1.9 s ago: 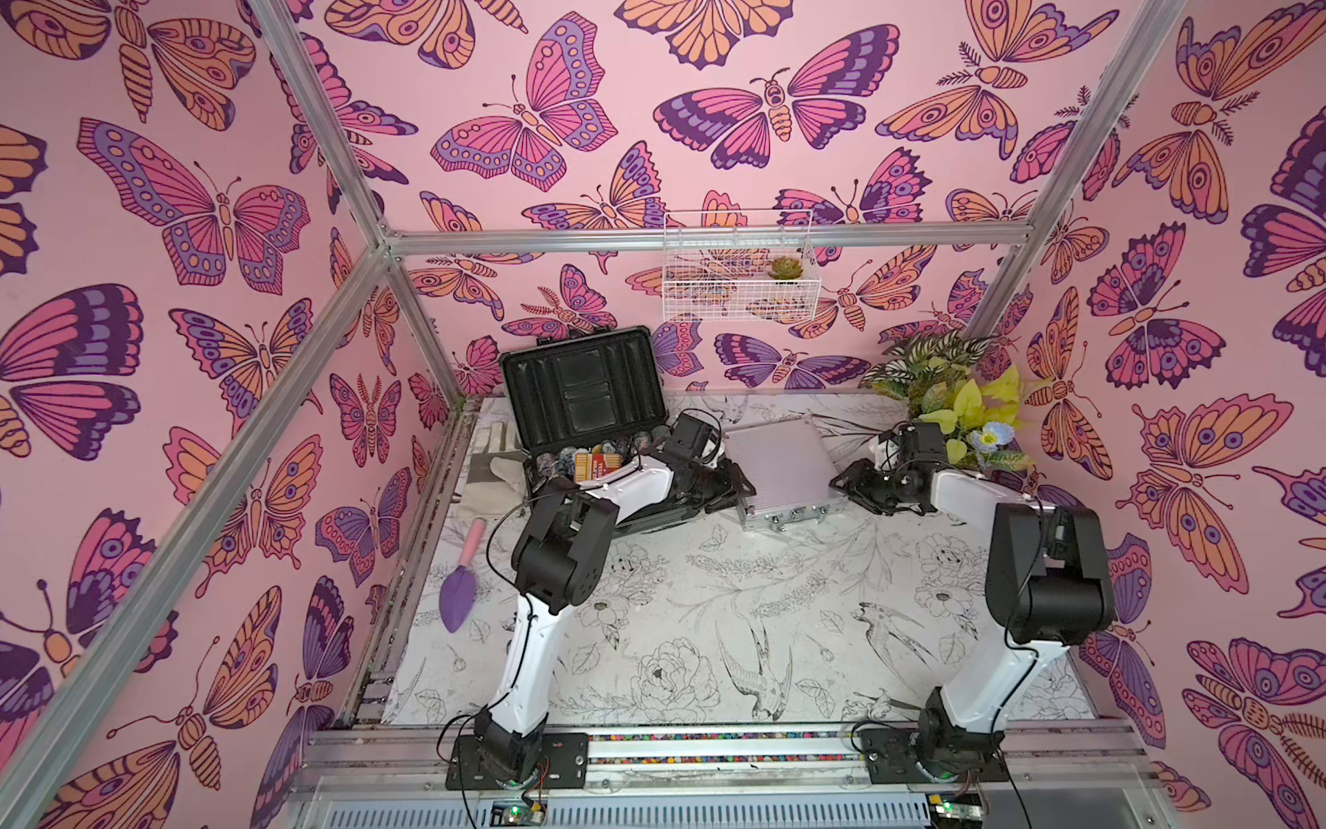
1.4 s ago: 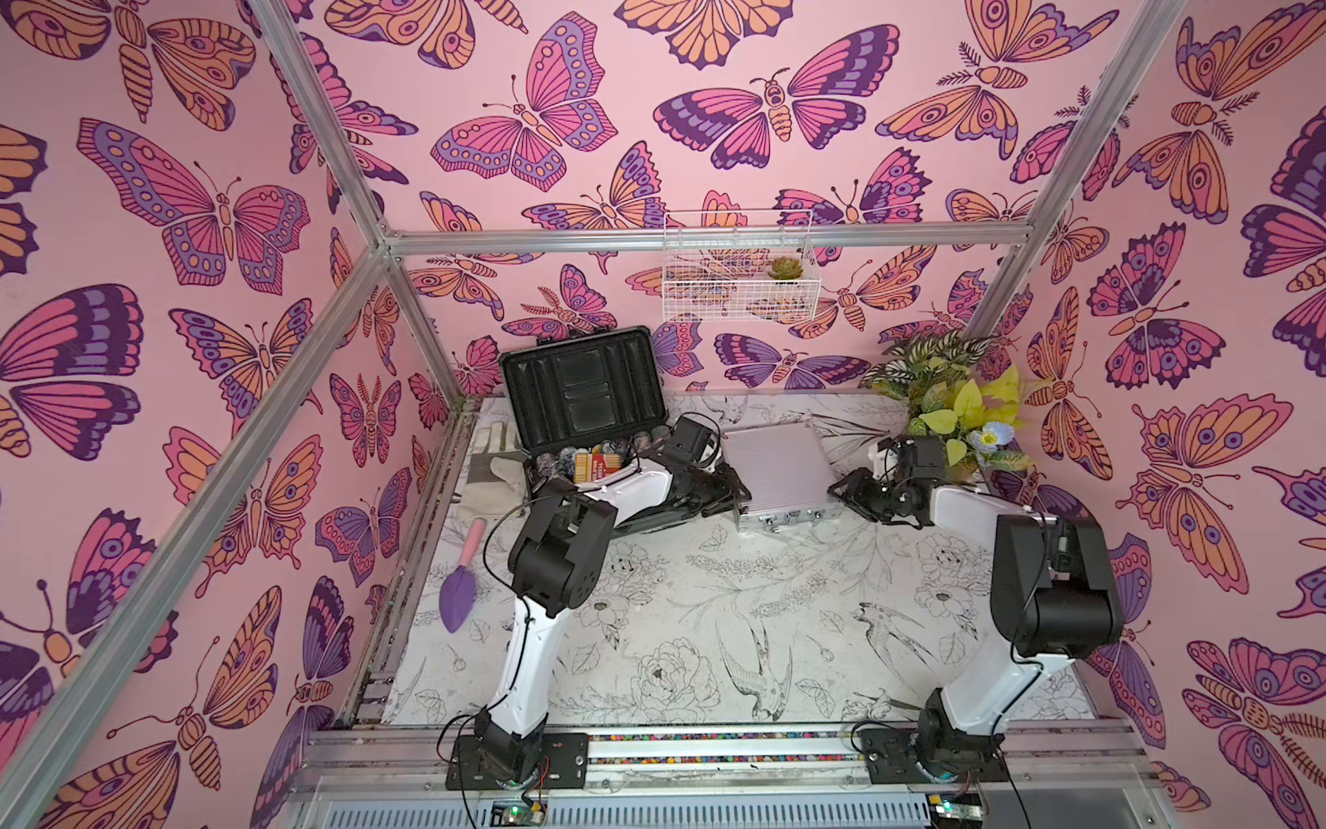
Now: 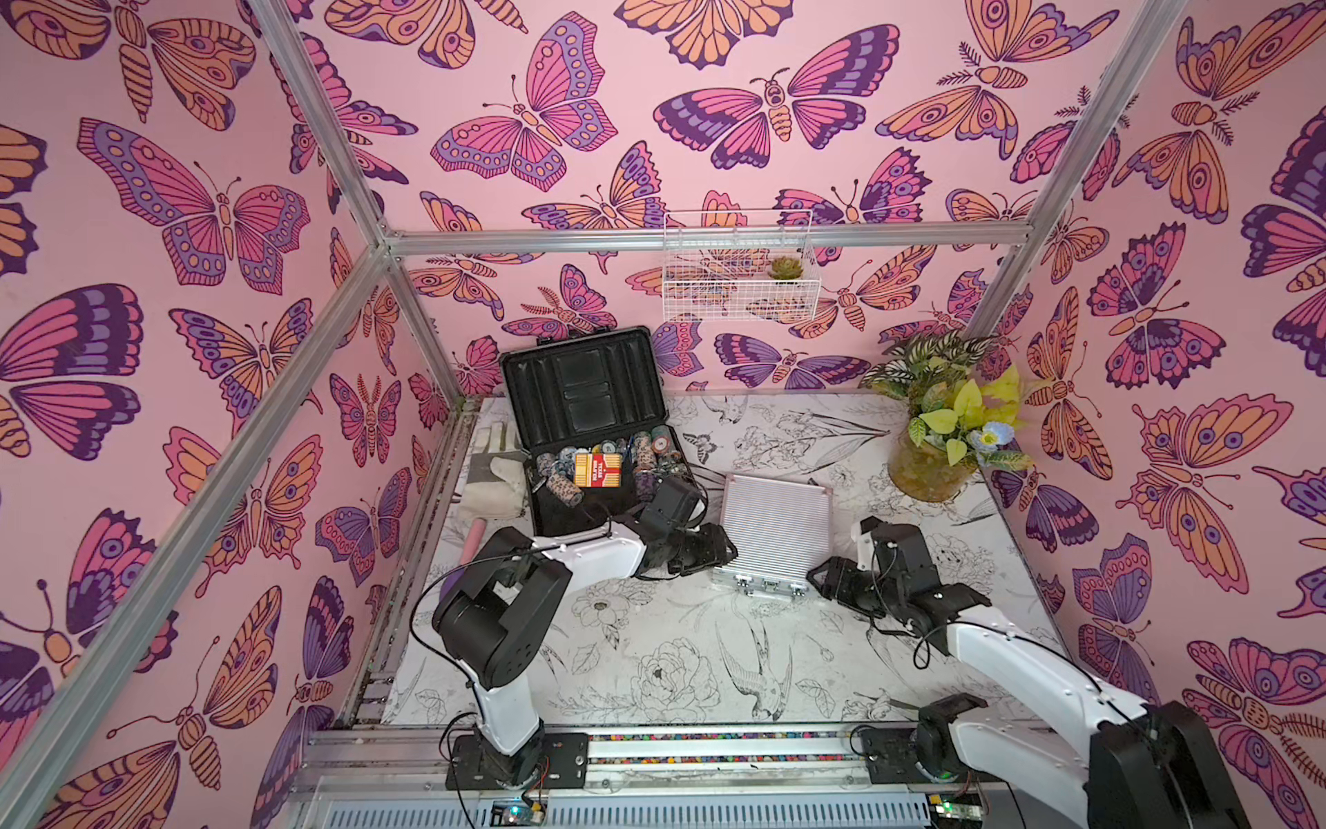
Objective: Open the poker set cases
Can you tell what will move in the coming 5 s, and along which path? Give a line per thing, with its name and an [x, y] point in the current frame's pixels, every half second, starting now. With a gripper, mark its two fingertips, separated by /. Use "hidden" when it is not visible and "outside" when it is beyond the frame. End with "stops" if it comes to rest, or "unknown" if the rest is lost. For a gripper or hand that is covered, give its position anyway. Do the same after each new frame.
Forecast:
robot's right gripper: [807, 576]/[831, 587] [815, 567]/[843, 574] [776, 593]/[792, 580] [762, 591]/[774, 580] [762, 599]/[775, 589] [764, 602]/[778, 591] [763, 598]/[777, 587] [760, 599]/[774, 587] [767, 601]/[782, 587] stops

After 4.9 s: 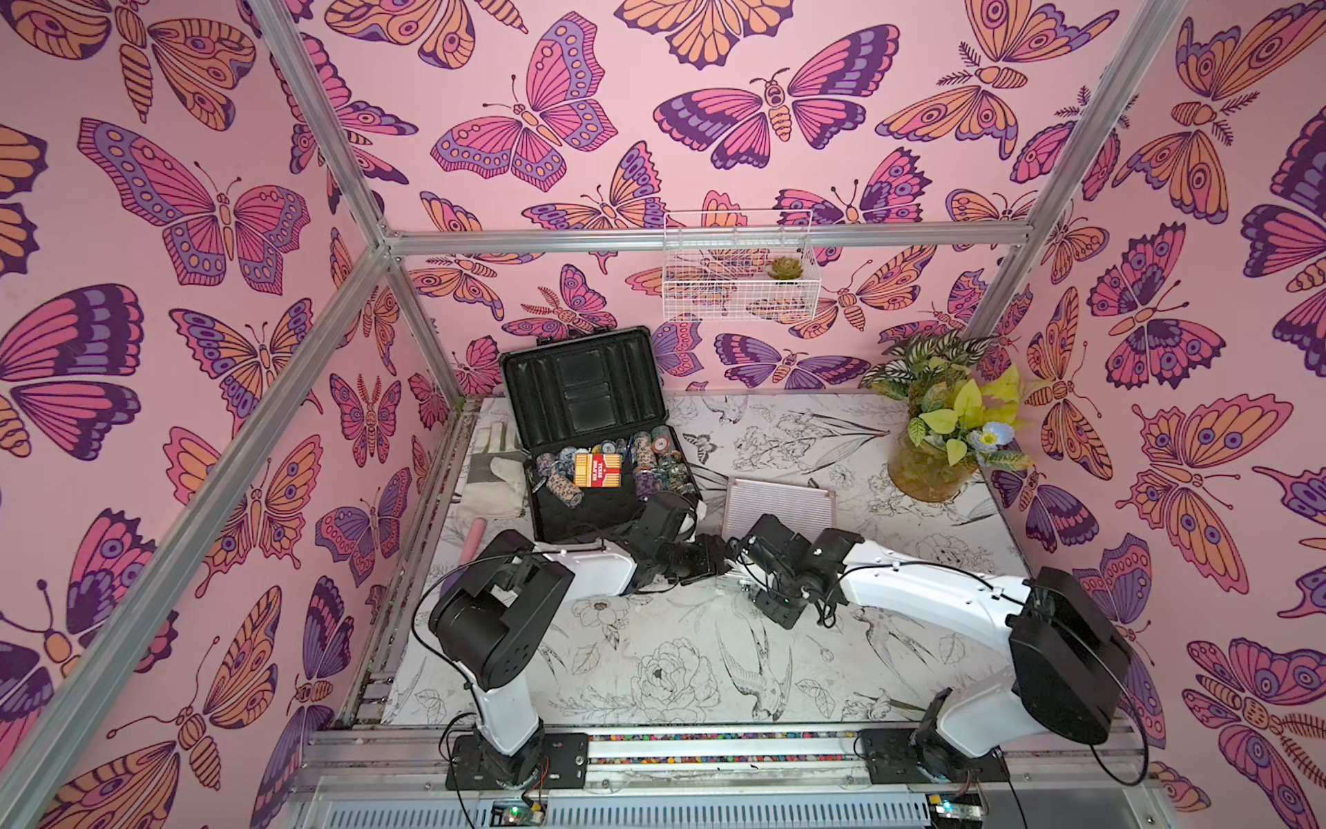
robot's right gripper: [768, 607]/[779, 591] [767, 614]/[775, 600] [763, 624]/[770, 610] [761, 627]/[769, 614] [757, 638]/[765, 623] [801, 587]/[832, 586] [806, 596]/[837, 608] [806, 592]/[834, 601] [795, 566]/[821, 573] [794, 556]/[824, 564] [804, 542]/[839, 551]

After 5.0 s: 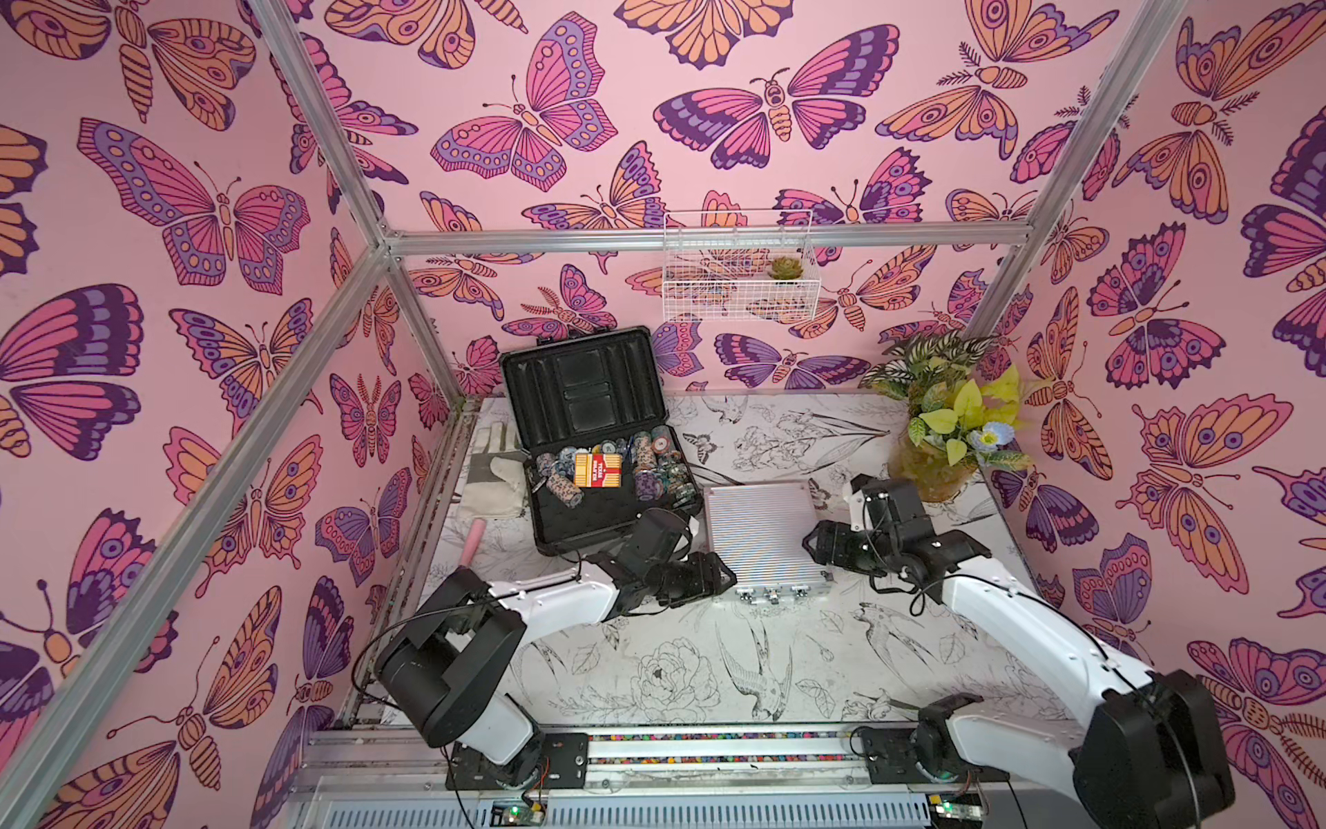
robot's right gripper: [804, 542]/[839, 551] [796, 589]/[821, 596] [782, 589]/[806, 597] [784, 589]/[808, 598] [780, 596]/[806, 606] [774, 591]/[799, 600] [773, 593]/[797, 601] [777, 597]/[798, 604] [778, 601]/[801, 607] [773, 596]/[801, 599] [766, 605]/[794, 604]

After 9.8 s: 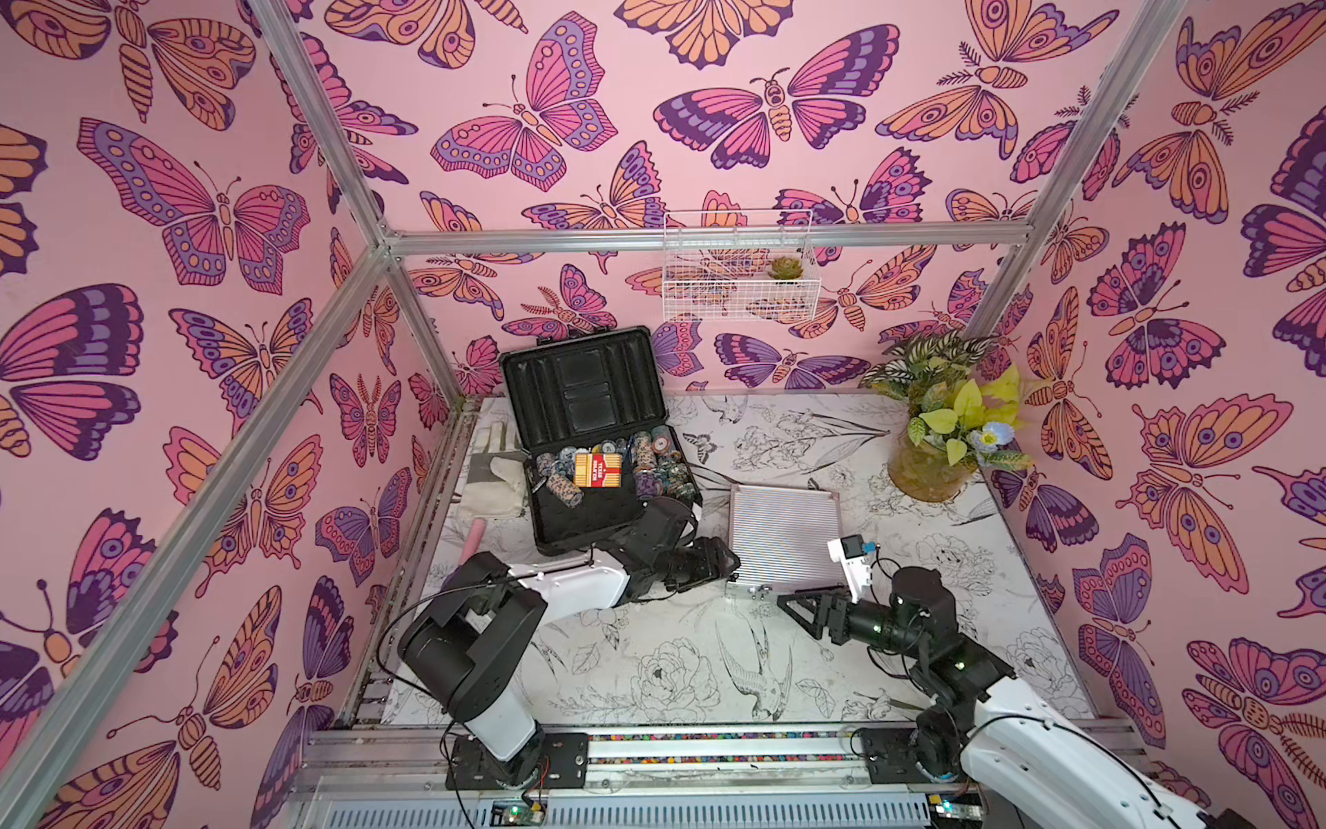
robot's left gripper: [713, 572]/[739, 562] [703, 567]/[732, 562] [705, 573]/[733, 567] [714, 577]/[740, 568] [719, 577]/[744, 569] [723, 573]/[747, 564] [721, 571]/[745, 562] [721, 570]/[745, 560] [723, 563]/[746, 554] [726, 551]/[749, 542] [733, 524]/[756, 514]
robot's right gripper: [779, 601]/[794, 596] [778, 610]/[802, 609] [780, 600]/[803, 600] [814, 572]/[849, 580] [821, 576]/[857, 594] [811, 579]/[841, 596] [811, 578]/[839, 594] [814, 576]/[841, 591] [818, 571]/[844, 585] [827, 556]/[850, 569] [833, 529]/[856, 541]

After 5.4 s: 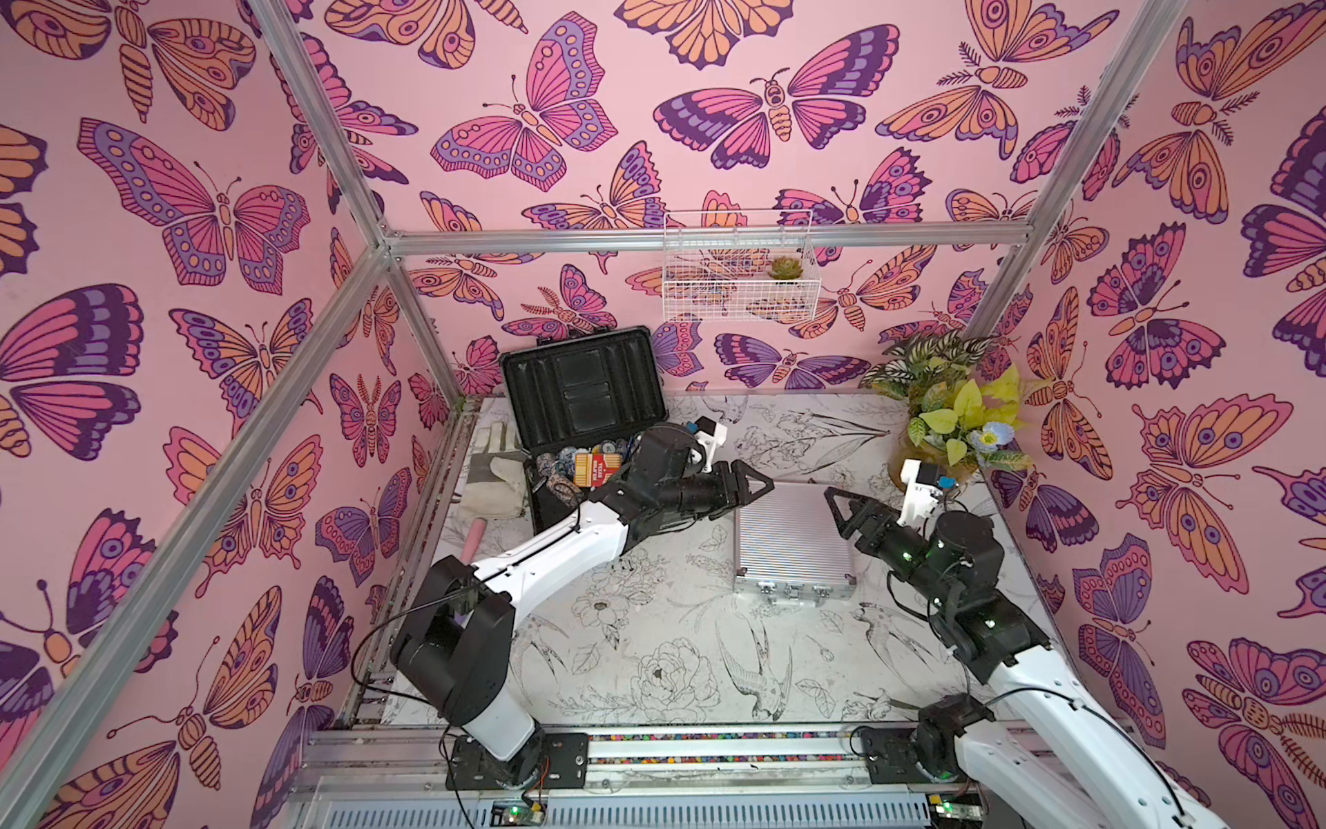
silver aluminium poker case: [791, 541] [790, 539] [789, 539] [789, 538] [789, 537] [791, 533] [795, 524] [802, 509] [806, 498] stops
robot's left gripper: [751, 494]/[773, 484] [720, 559]/[746, 546] [729, 570]/[755, 557] [732, 573]/[756, 560] [735, 569]/[759, 555] [740, 549]/[764, 534] [757, 477]/[779, 460] [771, 447]/[791, 425] [780, 421]/[797, 396] [785, 406]/[800, 379] [788, 401]/[802, 374]
robot's right gripper: [828, 490]/[851, 501] [828, 550]/[864, 573] [820, 563]/[853, 590] [820, 558]/[850, 585] [824, 549]/[851, 575] [832, 530]/[858, 556] [848, 475]/[876, 504] [874, 464]/[901, 496] stops

